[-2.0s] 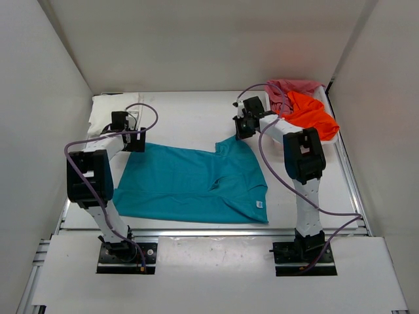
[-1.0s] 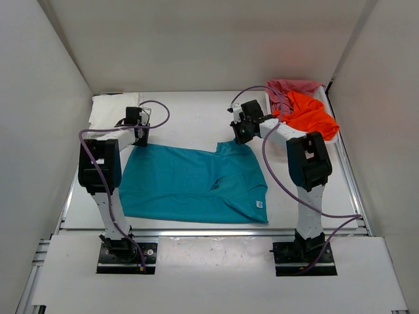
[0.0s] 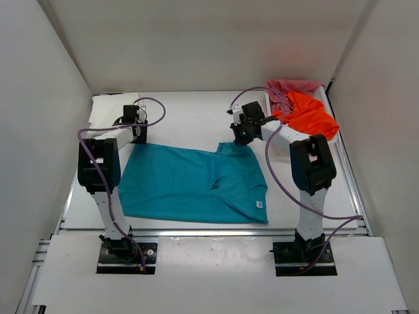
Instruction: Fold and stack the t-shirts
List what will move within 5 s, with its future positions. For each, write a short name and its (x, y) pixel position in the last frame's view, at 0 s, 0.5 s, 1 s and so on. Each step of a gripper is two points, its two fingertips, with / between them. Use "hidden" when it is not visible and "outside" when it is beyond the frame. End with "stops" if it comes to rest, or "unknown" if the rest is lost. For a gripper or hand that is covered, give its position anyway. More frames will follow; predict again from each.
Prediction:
teal t-shirt: (194, 184) (194, 184) (193, 186) (192, 191) (191, 197) (191, 200) (191, 200) (191, 200) (189, 195) (187, 182) (190, 165)
robot's left gripper: (133, 141)/(142, 141) (139, 142)/(139, 142) (132, 150)/(132, 150) (128, 164)/(128, 164) (125, 179)/(125, 179) (123, 188)/(127, 191) (111, 174)/(123, 181) (116, 174)/(129, 181) (109, 175)/(123, 180) (102, 177)/(117, 181) (103, 176)/(118, 179)
robot's right gripper: (236, 144)/(236, 144) (237, 144)/(237, 144) (246, 148)/(246, 148) (252, 167)/(252, 167) (250, 181)/(250, 181) (251, 191)/(253, 187) (260, 179)/(267, 174) (255, 174)/(265, 170) (260, 175)/(260, 175) (241, 134)/(241, 134) (235, 97)/(250, 94)

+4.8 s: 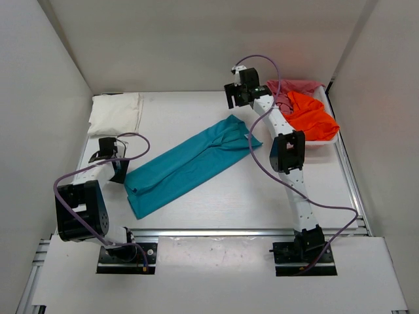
teal t-shirt: (190, 165) (190, 165) (190, 165) (190, 165) (189, 165) (186, 164) (185, 163) stops
robot's left gripper: (101, 176)/(117, 180) (105, 169)/(121, 173) (134, 172)/(147, 180) (138, 182)/(147, 190) (134, 183)/(143, 193) (129, 184)/(140, 195) (117, 186)/(132, 195) (112, 181)/(128, 187) (99, 181)/(118, 183) (94, 184)/(114, 182) (96, 185)/(114, 182)
robot's right gripper: (230, 105)/(244, 101) (236, 107)/(250, 103) (248, 165)/(261, 158) (250, 158)/(260, 157) (249, 150)/(259, 151) (247, 138)/(247, 138) (223, 116)/(236, 115) (232, 128)/(248, 125) (190, 181)/(195, 167) (156, 221)/(153, 204) (154, 223)/(153, 208)

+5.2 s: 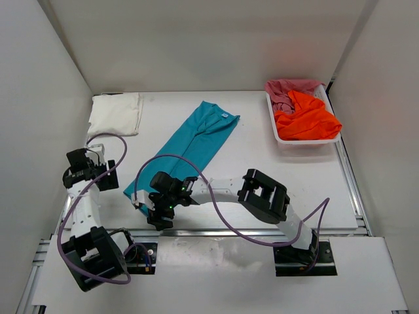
teal t-shirt: (183, 160) (181, 160) (188, 162) (201, 164) (203, 165) (203, 165) (203, 165) (203, 165) (203, 165) (204, 161) (204, 153)
robot's left gripper: (97, 187)/(116, 184) (97, 186)/(115, 183) (108, 181)/(126, 182) (149, 181)/(158, 196) (166, 187)/(164, 203) (178, 203)/(172, 219) (179, 211)/(173, 223) (181, 214)/(177, 222) (180, 216)/(180, 216) (180, 204)/(180, 204) (185, 172)/(185, 172)
robot's right gripper: (157, 230)/(155, 214) (152, 214)/(152, 214) (174, 220)/(174, 220) (213, 232)/(213, 221) (222, 226)/(223, 214) (228, 230)/(230, 217) (225, 229)/(228, 216) (223, 231)/(225, 218) (220, 226)/(220, 221) (218, 213)/(218, 213) (219, 181)/(219, 181)

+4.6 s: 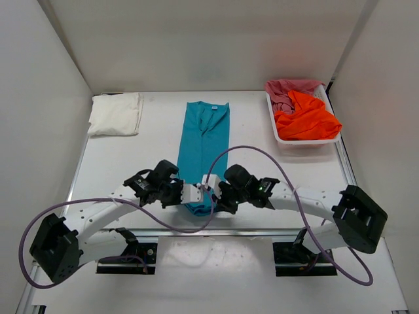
teal t-shirt: (204, 158) (204, 152) (205, 145) (205, 141) (204, 139) stops
robot's left gripper: (181, 200)/(181, 200) (186, 167)/(186, 168) (187, 147)/(187, 147) (190, 142)/(190, 142) (189, 137)/(189, 137) (180, 123)/(187, 129) (176, 130)/(184, 136) (183, 129)/(190, 135) (178, 124)/(185, 130) (171, 122)/(179, 129) (185, 167)/(186, 179)
robot's right gripper: (216, 209)/(216, 209) (220, 176)/(220, 176) (222, 153)/(222, 153) (224, 141)/(224, 141) (223, 141)/(229, 137) (227, 135)/(227, 135) (221, 134)/(221, 134) (224, 131)/(224, 131) (223, 130)/(223, 130) (223, 144)/(226, 142) (214, 166)/(218, 158)

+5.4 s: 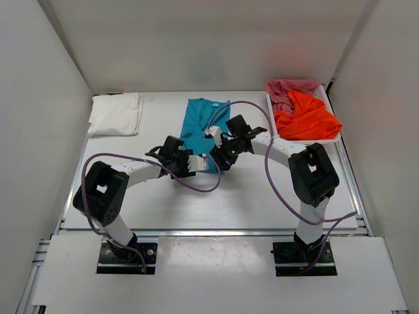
teal t-shirt: (204, 137) (204, 137) (204, 137) (201, 138) (199, 139) (198, 140) (197, 141) (207, 147) (214, 153) (221, 158) (224, 156)
robot's left gripper: (182, 161)/(183, 172) (180, 166)/(180, 166) (177, 165)/(177, 165) (175, 165)/(175, 165) (177, 170)/(177, 170) (180, 173)/(180, 173) (179, 174)/(179, 174) (181, 178)/(181, 178) (185, 175)/(185, 175) (204, 154)/(204, 154) (208, 137)/(208, 137)
robot's right gripper: (216, 170)/(220, 162) (215, 172)/(220, 162) (214, 173)/(218, 166) (214, 172)/(219, 164) (212, 171)/(219, 162) (213, 182)/(217, 170) (214, 171)/(214, 171) (219, 179)/(219, 179) (223, 175)/(223, 175) (232, 163)/(232, 163) (239, 153)/(239, 153)

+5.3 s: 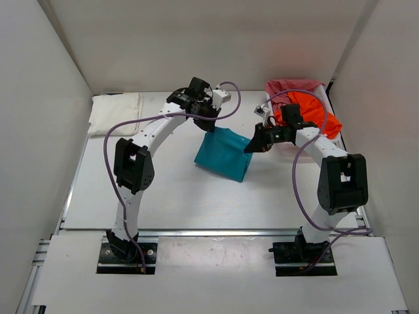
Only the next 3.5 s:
robot's left gripper: (213, 130)/(213, 130) (225, 123)/(225, 123) (209, 110)/(222, 118) (203, 134)/(215, 140) (200, 155)/(206, 159) (193, 162)/(203, 167) (204, 113)/(214, 117) (210, 128)/(218, 132)
robot's right gripper: (244, 150)/(244, 150) (252, 147)/(252, 147) (257, 133)/(258, 133) (250, 148)/(250, 148) (249, 148)/(249, 148) (236, 140)/(236, 140) (237, 146)/(237, 146) (239, 164)/(239, 164)

